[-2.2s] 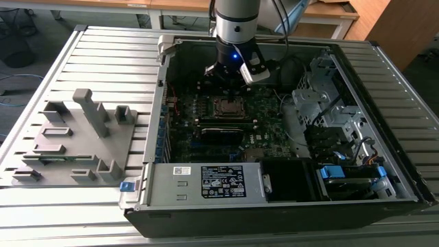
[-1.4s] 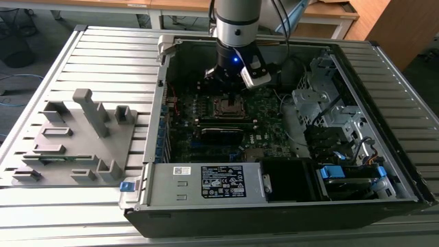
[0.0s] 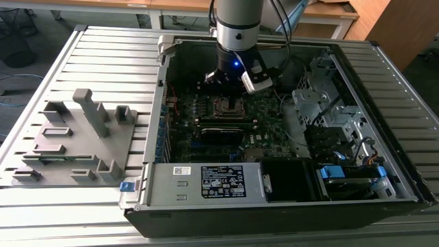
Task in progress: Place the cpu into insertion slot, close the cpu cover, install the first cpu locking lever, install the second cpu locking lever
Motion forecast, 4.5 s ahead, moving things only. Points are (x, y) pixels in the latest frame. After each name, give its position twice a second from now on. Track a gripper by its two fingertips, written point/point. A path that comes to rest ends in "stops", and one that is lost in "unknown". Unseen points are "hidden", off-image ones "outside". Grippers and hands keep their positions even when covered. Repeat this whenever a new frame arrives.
gripper: (234, 107)/(233, 107) (234, 108)/(234, 108) (233, 108)/(233, 108) (231, 109)/(231, 109) (229, 109)/(228, 109) (228, 109)/(228, 109) (225, 109)/(224, 109) stops

